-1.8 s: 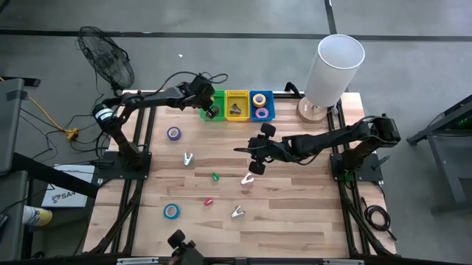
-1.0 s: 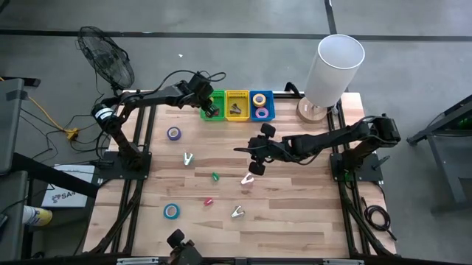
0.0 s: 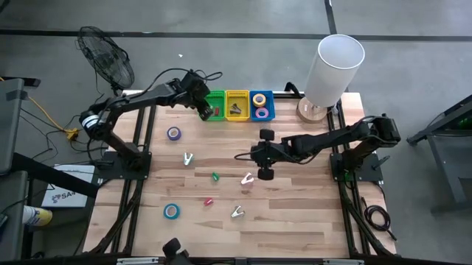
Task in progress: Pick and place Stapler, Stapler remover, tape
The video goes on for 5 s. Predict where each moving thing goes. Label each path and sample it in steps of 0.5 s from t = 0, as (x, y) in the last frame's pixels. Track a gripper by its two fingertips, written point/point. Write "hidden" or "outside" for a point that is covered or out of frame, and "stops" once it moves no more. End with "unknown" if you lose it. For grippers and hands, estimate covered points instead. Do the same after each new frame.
robot's left gripper: (206, 103)/(209, 108) (206, 113)/(209, 118) (195, 120)/(199, 125) stops
robot's right gripper: (252, 158)/(252, 152) (253, 171)/(250, 162) (247, 182)/(243, 172) (245, 184)/(240, 174) (247, 182)/(242, 173) (249, 182)/(244, 173) (248, 182)/(243, 173) (247, 179)/(245, 175) (246, 177)/(246, 177) (243, 156)/(243, 155) (237, 120)/(237, 119)

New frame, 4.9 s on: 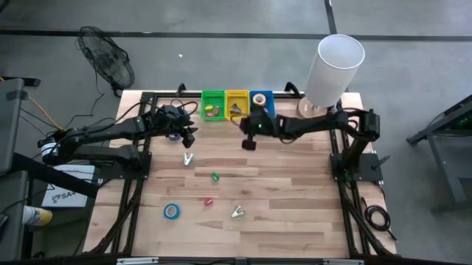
robot's right gripper: (237, 126)/(238, 125) (239, 108)/(239, 108) (239, 109)/(240, 108) (241, 112)/(243, 108) (240, 116)/(242, 111) (242, 153)/(241, 147) (245, 189)/(240, 178) (241, 203)/(236, 191) (240, 202)/(237, 189) (246, 217)/(239, 199) (243, 218)/(236, 201)

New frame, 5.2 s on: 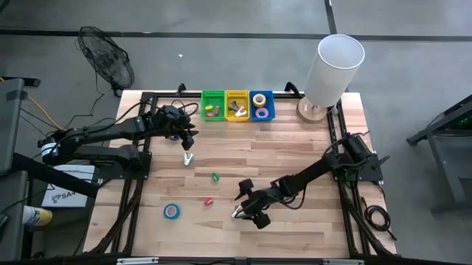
white staple remover: (237, 212) (237, 212) (237, 212) (237, 212) (235, 208) hidden hidden (239, 103) stops
robot's right gripper: (242, 218)/(235, 201) (241, 220)/(233, 204) (240, 219)/(234, 206) (239, 217)/(235, 208) (236, 208)/(234, 204) (235, 171)/(235, 167) (238, 129)/(240, 125) (238, 107)/(241, 104) stops

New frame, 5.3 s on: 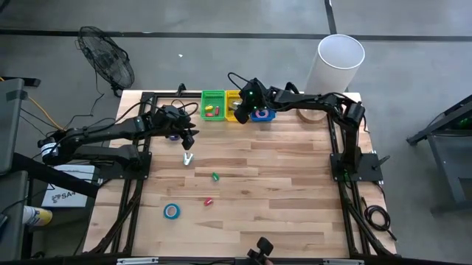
robot's left gripper: (195, 126)/(198, 131) (195, 126)/(198, 131) (195, 126)/(198, 131) (195, 126)/(198, 131) (194, 127)/(197, 132) (193, 127)/(197, 132) (193, 127)/(196, 133) (193, 127)/(196, 133) (191, 130)/(194, 135) (184, 133)/(188, 138) (178, 140)/(183, 143)
robot's right gripper: (238, 106)/(241, 103) (237, 108)/(239, 105) (236, 110)/(240, 105) (236, 111)/(241, 105) (234, 112)/(241, 103) (237, 118)/(243, 107) (233, 136)/(239, 124) (225, 159)/(231, 146) (243, 161)/(249, 149) (264, 160)/(273, 149) (280, 154)/(287, 144)

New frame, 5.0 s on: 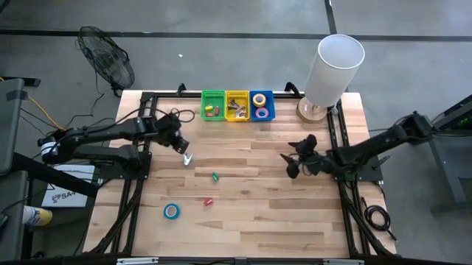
pale mint staple remover: (188, 159) (188, 159) hidden hidden hidden hidden hidden hidden (238, 109) stops
robot's left gripper: (178, 140)/(183, 143) (179, 150)/(184, 153) (179, 156)/(189, 161) (182, 156)/(192, 161) (184, 156)/(191, 159) (190, 154)/(194, 156) (211, 126)/(214, 129) (230, 110)/(232, 113) (232, 109)/(235, 112) (231, 107)/(236, 113) (220, 115)/(224, 124)

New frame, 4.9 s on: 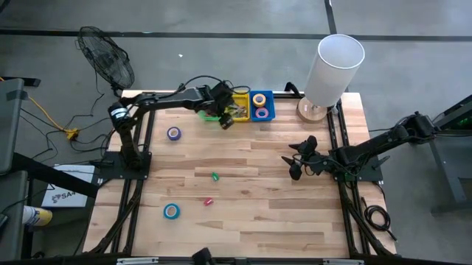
robot's left gripper: (223, 110)/(229, 118) (208, 141)/(205, 150) (211, 159)/(205, 168) (218, 171)/(210, 179) (219, 172)/(212, 180) (218, 174)/(212, 180) (218, 175)/(216, 177) (218, 160)/(217, 163) (217, 130)/(217, 133) (214, 112)/(214, 115) (211, 106)/(212, 108)

